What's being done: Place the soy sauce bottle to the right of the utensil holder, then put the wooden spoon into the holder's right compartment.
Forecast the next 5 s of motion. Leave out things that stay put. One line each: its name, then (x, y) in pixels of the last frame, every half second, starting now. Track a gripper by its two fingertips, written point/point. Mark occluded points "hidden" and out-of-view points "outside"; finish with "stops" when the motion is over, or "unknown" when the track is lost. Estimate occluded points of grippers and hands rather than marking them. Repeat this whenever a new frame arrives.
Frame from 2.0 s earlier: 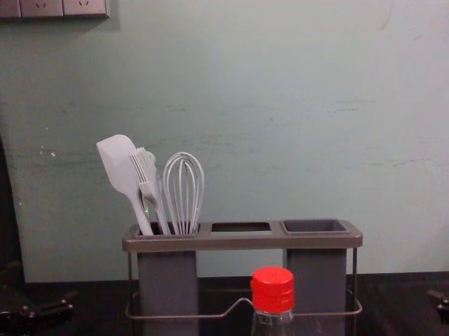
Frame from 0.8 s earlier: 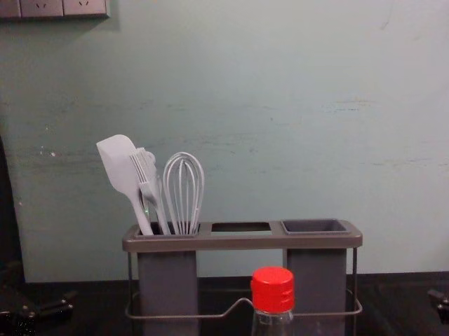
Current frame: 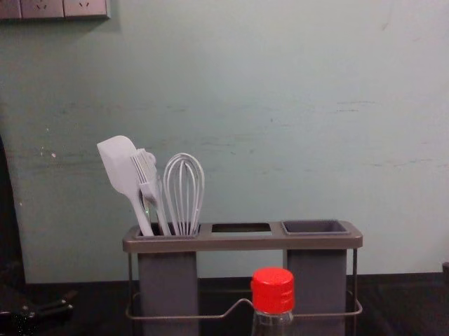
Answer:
soy sauce bottle with red cap: (272, 312) (272, 312) (272, 312) (272, 312) (272, 312) (272, 312) (274, 311) (279, 309) (290, 299) (380, 266) (419, 270)
robot's right gripper: (446, 273)/outside outside (382, 325)/(404, 274) (311, 332)/(340, 278) (256, 322)/(294, 277) (234, 311)/(276, 268) (237, 307)/(274, 270) (248, 296)/(266, 278) (260, 278)/(276, 262) (346, 207)/(359, 195) (445, 201)/outside

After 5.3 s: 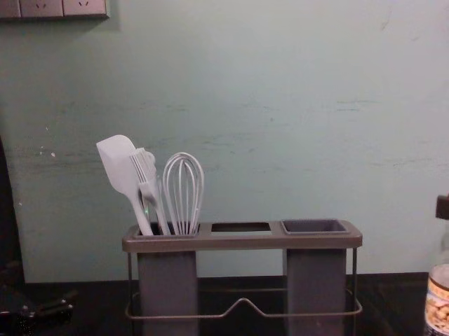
soy sauce bottle with red cap: (443, 273) (414, 272) (390, 272) (392, 276) (396, 278) stops
robot's right gripper: (445, 205)/outside (400, 216)/(413, 206) (371, 219)/(385, 209) (375, 225)/(389, 215) (378, 223)/(393, 214) (375, 231)/(389, 222) (373, 236)/(388, 227) (364, 242)/(397, 221) (364, 241)/(401, 218) (386, 212)/(425, 190) (448, 183)/outside

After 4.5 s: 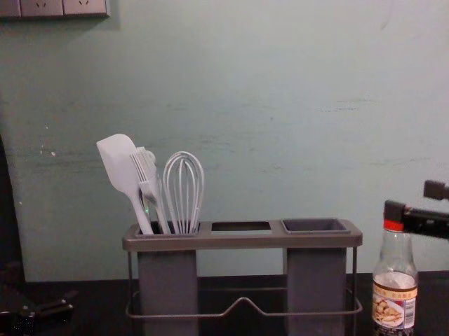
robot's right gripper: (386, 212)/(425, 190) (448, 183)/outside outside outside outside outside outside outside outside outside outside

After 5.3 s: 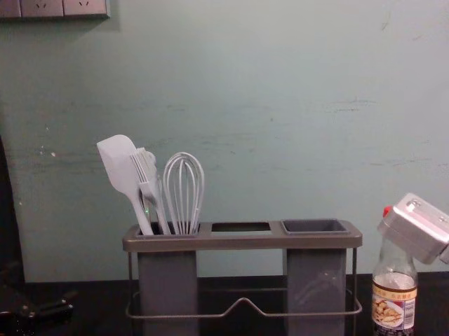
wooden spoon: hidden hidden (369, 292) (374, 176) (352, 127) (312, 106) (290, 106) (283, 122) (278, 137) (283, 152) (288, 167)
robot's right gripper: outside outside (335, 315)/(363, 276) (306, 136)/(347, 117) (286, 68)/(331, 62) (252, 44)/(299, 41) (240, 52)/(285, 47) (230, 76)/(273, 69) (229, 87)/(273, 79) (232, 100)/(275, 91) (238, 115)/(281, 106)

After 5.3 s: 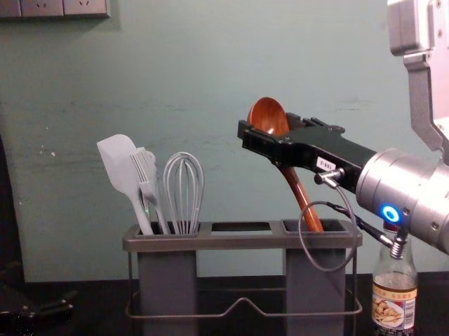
wooden spoon: (291, 176) (295, 190) (299, 202) (302, 210) (300, 220) (297, 225) stops
robot's right gripper: (242, 129)/(285, 120) (248, 145)/(291, 135) (256, 159)/(298, 148) (259, 169)/(302, 158) (259, 170)/(304, 158) (256, 171)/(307, 158) (262, 149)/(315, 134) (306, 106)/(364, 92) (400, 128)/outside (443, 229)/outside (436, 304)/outside

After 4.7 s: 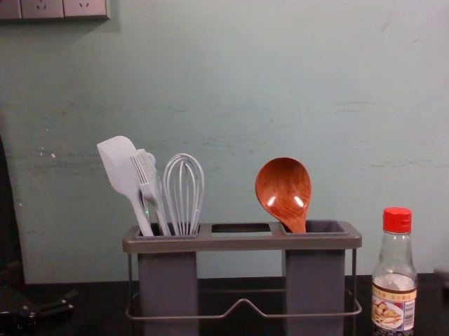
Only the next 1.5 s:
robot's right gripper: (439, 273)/outside (433, 304)/outside stops

